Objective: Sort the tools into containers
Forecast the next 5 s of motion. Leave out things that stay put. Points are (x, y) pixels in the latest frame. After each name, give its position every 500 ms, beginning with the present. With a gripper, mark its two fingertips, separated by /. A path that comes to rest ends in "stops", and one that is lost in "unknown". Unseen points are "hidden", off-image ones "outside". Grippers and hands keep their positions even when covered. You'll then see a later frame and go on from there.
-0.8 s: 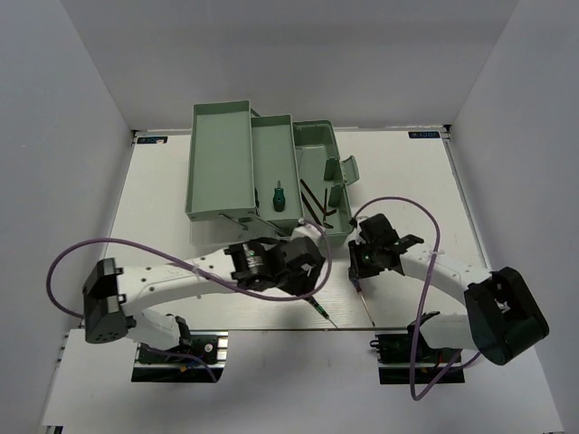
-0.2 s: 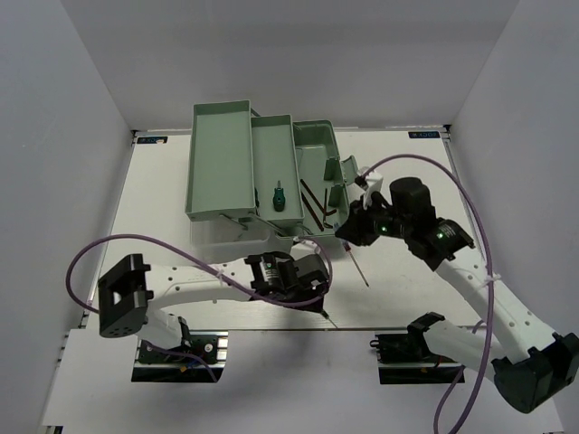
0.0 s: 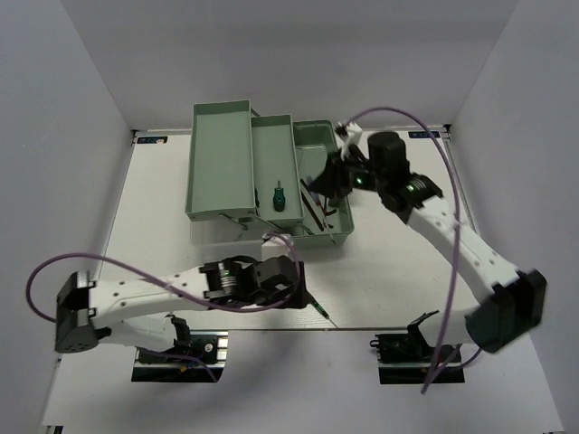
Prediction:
blue and red screwdriver: (319, 204) (258, 167) (226, 160) (224, 169) (223, 176) stops
thin green and black screwdriver: (318, 307) (318, 307) (318, 307) (318, 307) (318, 307) (319, 307) (333, 259) (280, 188) (235, 169) (245, 168) (249, 168)
robot's left gripper: (283, 297)/(308, 299) (263, 284)/(286, 282) (266, 287)/(291, 285) (304, 286)/(329, 283) (306, 305)/(329, 299) (313, 302)/(318, 301) (352, 253)/(355, 253) (251, 142)/(254, 140) (214, 149)/(237, 142) (201, 167)/(201, 167) (143, 221)/(172, 204)
robot's right gripper: (309, 186)/(312, 184) (242, 103)/(244, 104) (218, 137)/(223, 137) (278, 136)/(282, 135) (368, 216)/(369, 215) (377, 218)/(378, 217) (379, 232)/(379, 232) (377, 238)/(380, 237) (365, 238)/(370, 229) (306, 267)/(298, 249) (237, 264)/(231, 248)

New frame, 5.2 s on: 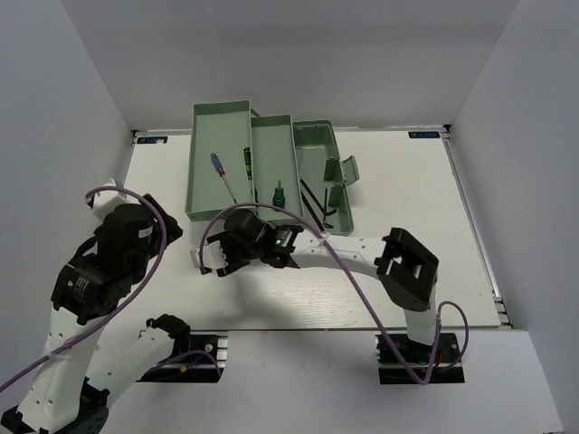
blue and red screwdriver: (223, 176) (223, 176) (238, 175) (268, 166) (278, 163) (285, 169) (295, 171) (302, 176) (304, 185) (306, 194) (306, 195)
thin green and black screwdriver: (249, 168) (250, 168) (264, 165) (296, 155) (305, 153) (309, 159) (315, 161) (322, 164) (324, 173) (326, 181) (326, 182)
green toolbox with clear lid: (269, 177) (270, 177) (275, 174) (279, 169) (281, 169) (284, 172) (287, 174) (294, 174) (299, 174) (306, 181) (308, 184)
robot's left gripper: (146, 236)/(173, 219) (141, 256)/(163, 234) (174, 265)/(191, 243) (193, 272)/(206, 249) (214, 262)/(224, 240) (219, 239)/(228, 217) (217, 232)/(226, 211) (220, 185)/(232, 165) (252, 156)/(264, 140) (244, 165)/(259, 150) (218, 170)/(238, 156)
robot's right gripper: (225, 257)/(220, 241) (219, 246)/(219, 246) (235, 244)/(235, 244) (249, 229)/(249, 229) (263, 227)/(263, 227) (263, 240)/(265, 222) (290, 178)/(290, 178) (382, 174)/(382, 174) (354, 209)/(354, 209) (363, 202)/(364, 202) (366, 204)/(383, 199)

